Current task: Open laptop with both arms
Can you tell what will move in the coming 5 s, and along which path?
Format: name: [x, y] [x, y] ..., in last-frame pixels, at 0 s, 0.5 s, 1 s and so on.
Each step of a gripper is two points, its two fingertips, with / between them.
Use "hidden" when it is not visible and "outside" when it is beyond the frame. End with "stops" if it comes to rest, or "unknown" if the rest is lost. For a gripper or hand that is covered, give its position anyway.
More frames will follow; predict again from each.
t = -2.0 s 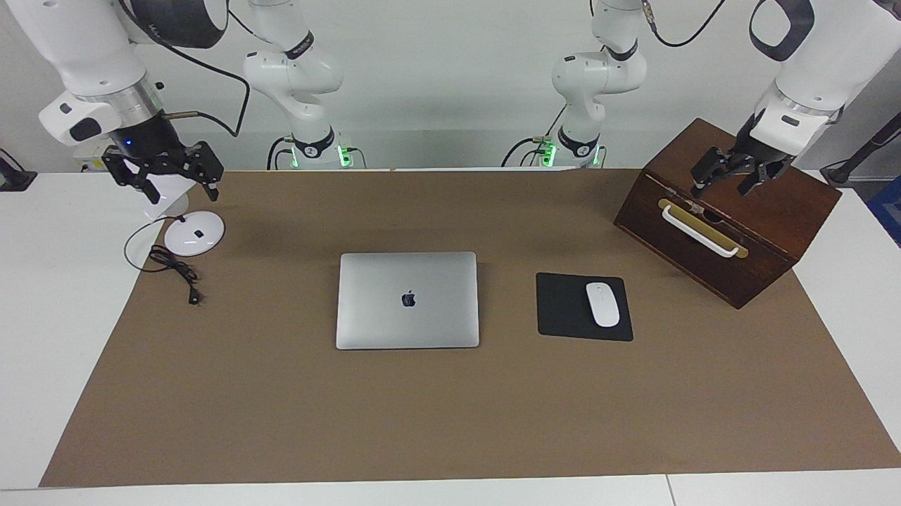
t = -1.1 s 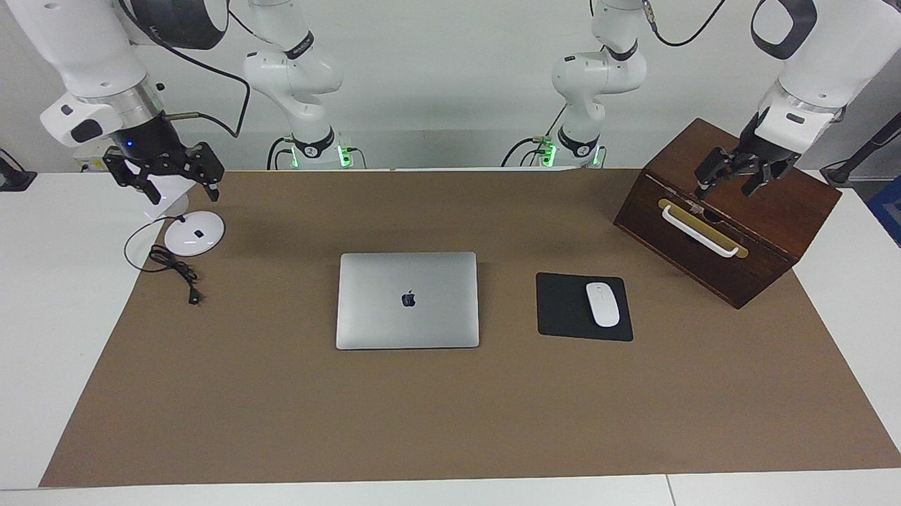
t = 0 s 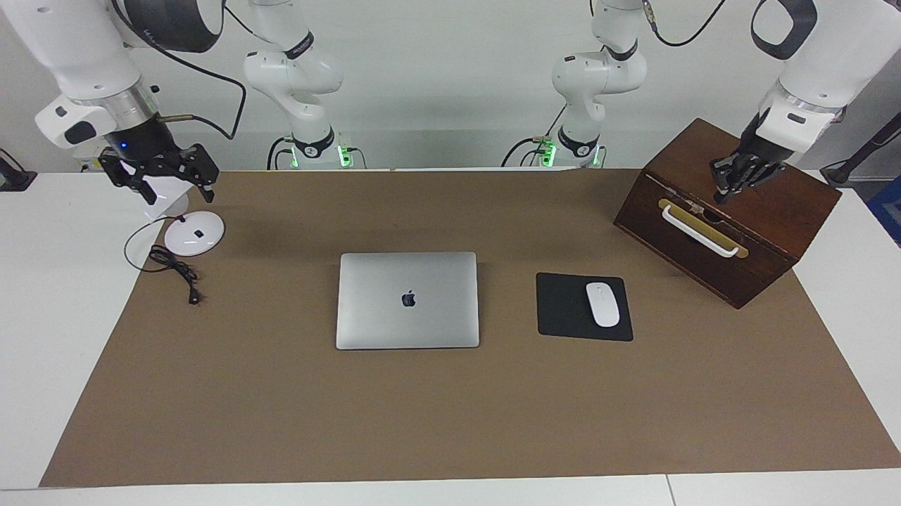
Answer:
robot's left gripper: [718, 200]/[721, 199] [722, 205]/[722, 205] [705, 222]/[705, 222] [680, 234]/[680, 234] [644, 251]/[644, 251] [603, 264]/[604, 264] [557, 262]/[557, 262] [530, 257]/[530, 257] [504, 249]/[504, 249] [487, 253]/[487, 253] [478, 259]/[478, 260]
robot's right gripper: [155, 201]/[208, 199] [154, 202]/[208, 200] [156, 209]/[209, 207] [188, 222]/[235, 217] [232, 224]/[271, 222] [273, 230]/[308, 227] [290, 227]/[325, 221] [323, 216]/[356, 204] [367, 203]/[390, 190] [391, 200]/[408, 191] [393, 211]/[409, 208]

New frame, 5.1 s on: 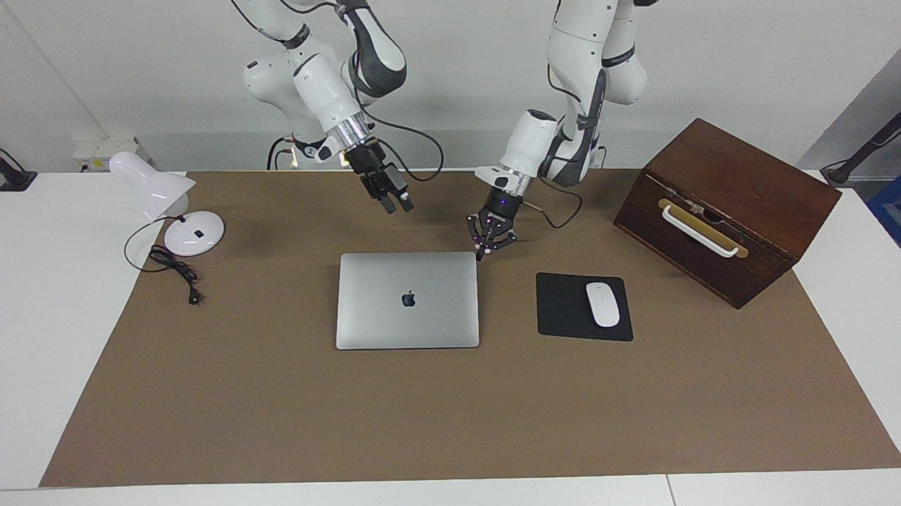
robot's right gripper: [393, 212]/[409, 210] [393, 222]/[410, 224] [396, 233]/[413, 237] [401, 240]/[418, 245] [400, 243]/[417, 248] [400, 245]/[417, 251] [403, 248]/[420, 253] [399, 255]/[415, 260] [402, 259]/[418, 264] [405, 261]/[421, 266] [414, 267]/[430, 271]

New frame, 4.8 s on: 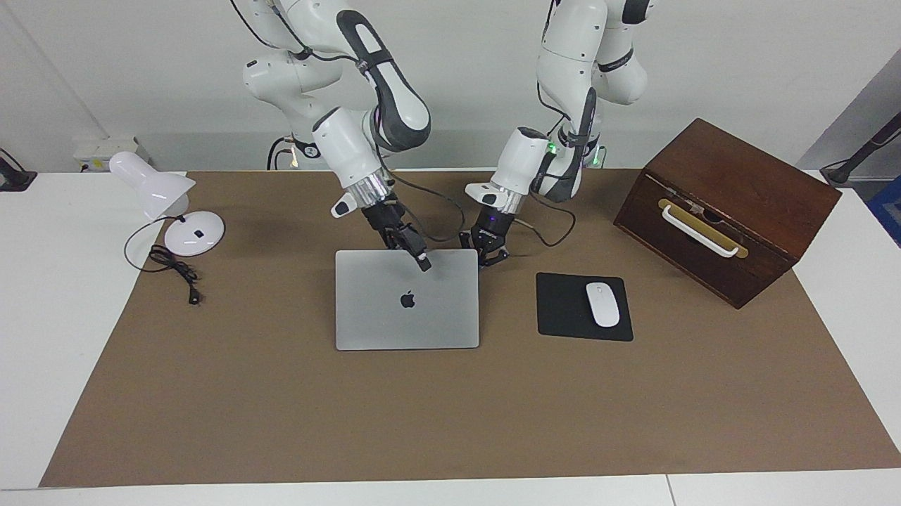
robot's right gripper: [409, 264]/[426, 269] [419, 271]/[436, 274] [421, 278]/[437, 279] [426, 281]/[442, 282] [433, 287]/[449, 286] [420, 302]/[437, 299] [415, 306]/[432, 304] [417, 307]/[435, 303] [443, 294]/[461, 292] [444, 262]/[476, 267] [377, 247]/[420, 251]

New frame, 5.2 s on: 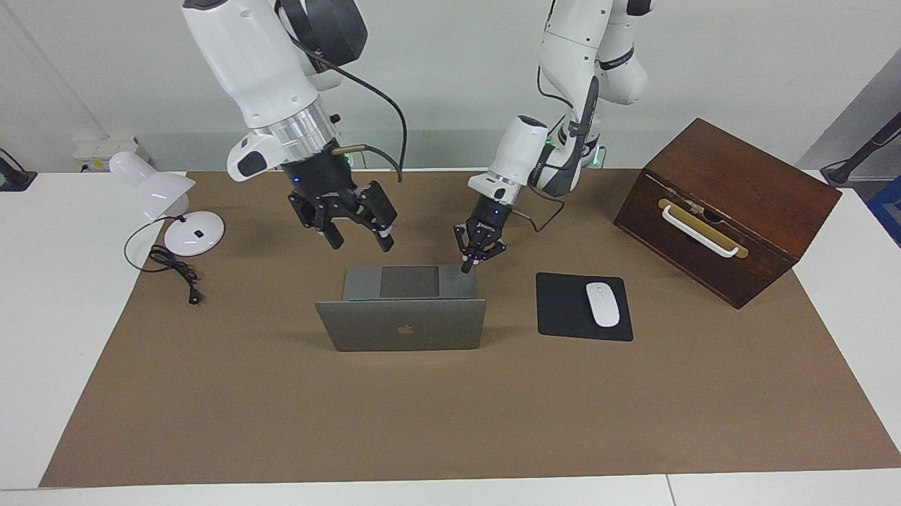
robot's left gripper: [464, 273]/[464, 273] [483, 262]/[483, 262] [509, 249]/[509, 249] [568, 220]/[568, 220] [634, 203]/[634, 203] [668, 197]/[683, 199] [686, 192]/[730, 194] [696, 189]/[741, 191] [707, 195]/[753, 195] [692, 210]/[737, 210] [688, 202]/[732, 202]
robot's right gripper: [340, 246]/[386, 247] [266, 242]/[321, 240] [172, 224]/[237, 221] [151, 201]/[211, 199] [177, 190]/[228, 189] [229, 185]/[280, 178] [236, 184]/[287, 176] [235, 181]/[287, 173] [211, 189]/[262, 186] [194, 184]/[244, 184] [191, 184]/[242, 184]

